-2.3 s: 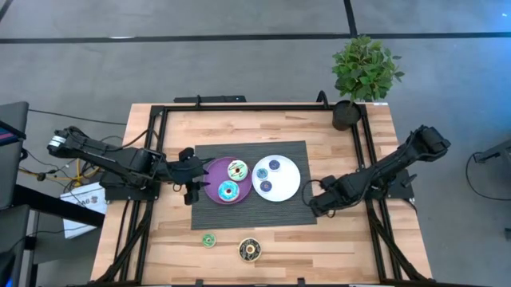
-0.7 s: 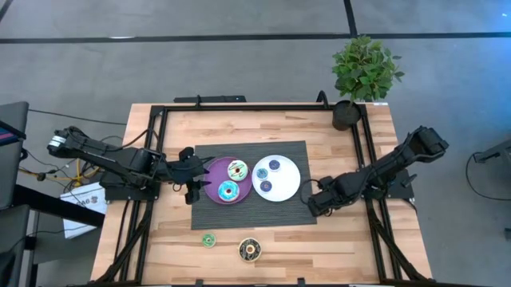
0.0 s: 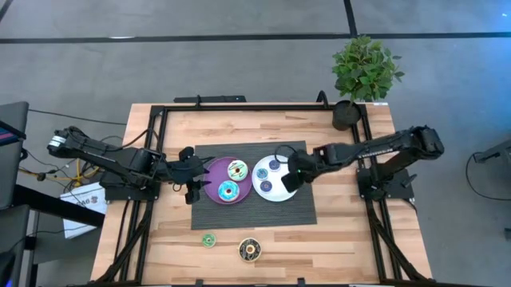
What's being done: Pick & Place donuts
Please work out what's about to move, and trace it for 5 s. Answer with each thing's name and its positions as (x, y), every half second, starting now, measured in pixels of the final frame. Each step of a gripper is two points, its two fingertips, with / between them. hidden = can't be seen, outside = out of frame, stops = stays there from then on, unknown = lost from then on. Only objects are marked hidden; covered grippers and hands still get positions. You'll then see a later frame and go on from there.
robot's left gripper: (210, 173)/(211, 182) (210, 173)/(212, 182) (210, 173)/(212, 182) (210, 172)/(212, 181) (210, 172)/(212, 181) (210, 172)/(212, 181) (210, 172)/(212, 181) (210, 176)/(211, 185) (214, 178)/(214, 188) (239, 188)/(240, 198) (257, 216)/(256, 226)
robot's right gripper: (291, 183)/(297, 180) (281, 173)/(286, 170) (282, 174)/(290, 169) (282, 175)/(292, 168) (283, 177)/(292, 171) (283, 177)/(293, 171) (282, 174)/(292, 167) (291, 205)/(297, 194) (300, 221)/(304, 210) (319, 226)/(319, 219) (331, 236)/(331, 228)

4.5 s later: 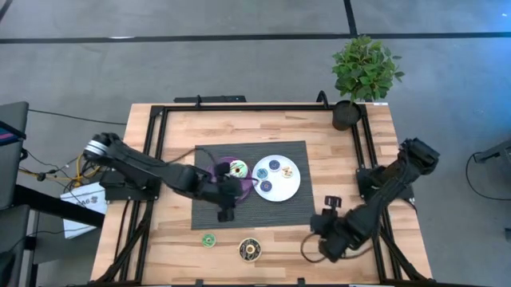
large chocolate sprinkle donut: (249, 250) (249, 250) (249, 250) (249, 250) hidden hidden hidden (215, 175) stops
robot's left gripper: (239, 188)/(240, 198) (257, 216)/(256, 226) (252, 231)/(251, 241) (251, 237)/(250, 247) (251, 239)/(250, 249) (249, 240)/(249, 247) (238, 201)/(237, 207) (216, 171)/(217, 176) (215, 163)/(217, 168) (218, 165)/(219, 170) (217, 166)/(219, 171)
robot's right gripper: (319, 226)/(319, 219) (331, 236)/(331, 228) (328, 234)/(329, 227) (328, 235)/(329, 228) (328, 235)/(329, 228) (327, 235)/(328, 227) (324, 232)/(325, 225) (318, 225)/(320, 218) (310, 214)/(313, 208) (308, 209)/(311, 203) (307, 208)/(311, 202)

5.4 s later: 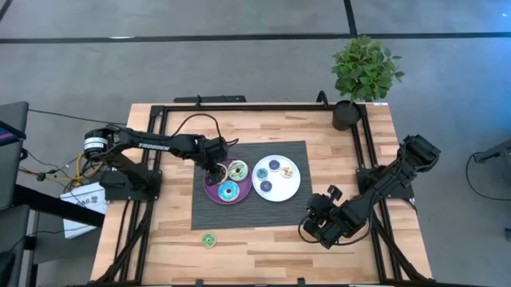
robot's left gripper: (216, 164)/(219, 174) (215, 161)/(218, 172) (213, 162)/(218, 172) (216, 186)/(221, 197) (213, 200)/(216, 213) (206, 211)/(203, 225) (211, 226)/(207, 238) (217, 237)/(214, 249) (215, 242)/(211, 255) (217, 236)/(212, 255) (218, 235)/(212, 254)
robot's right gripper: (307, 208)/(311, 202) (308, 209)/(312, 204) (308, 210)/(311, 204) (305, 213)/(308, 207) (294, 211)/(297, 205) (291, 208)/(295, 203) (291, 208)/(295, 203) stops

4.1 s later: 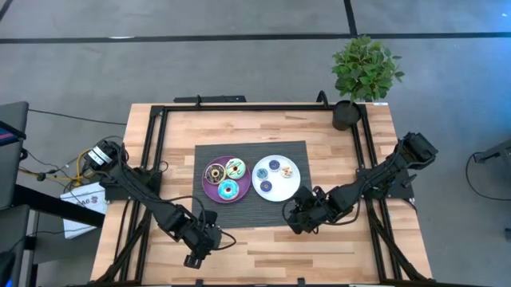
robot's left gripper: (215, 241)/(211, 255) (217, 236)/(212, 254) (219, 233)/(213, 252) (212, 230)/(206, 247) (212, 231)/(205, 248) (213, 233)/(204, 250) stops

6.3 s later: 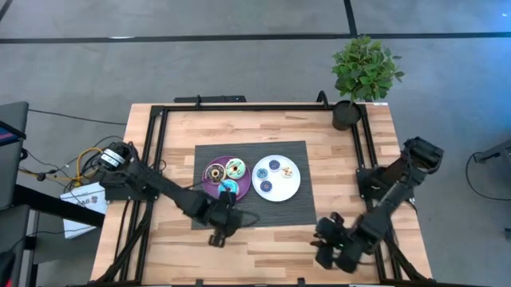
robot's left gripper: (234, 218)/(232, 229) (267, 187)/(267, 199) (284, 180)/(283, 191) (285, 178)/(285, 188) (283, 179)/(283, 188) (280, 178)/(281, 190) (279, 176)/(280, 191) (278, 176)/(280, 190) (280, 172)/(283, 187) (282, 179)/(280, 195) (271, 183)/(270, 198)
robot's right gripper: (310, 243)/(313, 236) (323, 243)/(324, 240) (325, 239)/(325, 238) (328, 233)/(328, 233) (327, 230)/(327, 230) (327, 229)/(327, 229) (327, 230)/(327, 230) (327, 230)/(327, 230) (325, 228)/(325, 228) (321, 221)/(321, 221) (310, 211)/(310, 211)

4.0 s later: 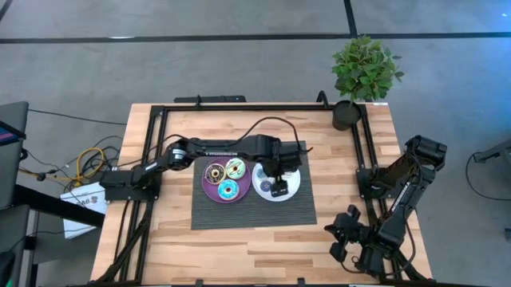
robot's left gripper: (280, 172)/(283, 187) (282, 179)/(280, 195) (271, 183)/(270, 198) (238, 164)/(238, 180) (212, 157)/(213, 173) (197, 152)/(198, 168) (198, 157)/(199, 173) stops
robot's right gripper: (325, 228)/(325, 228) (321, 221)/(321, 221) (310, 211)/(310, 211) (291, 193)/(291, 193) (280, 175)/(280, 175) (277, 168)/(277, 168) (277, 163)/(277, 163) (276, 164)/(276, 164) (277, 168)/(277, 168) (294, 170)/(294, 170) (311, 164)/(311, 164)

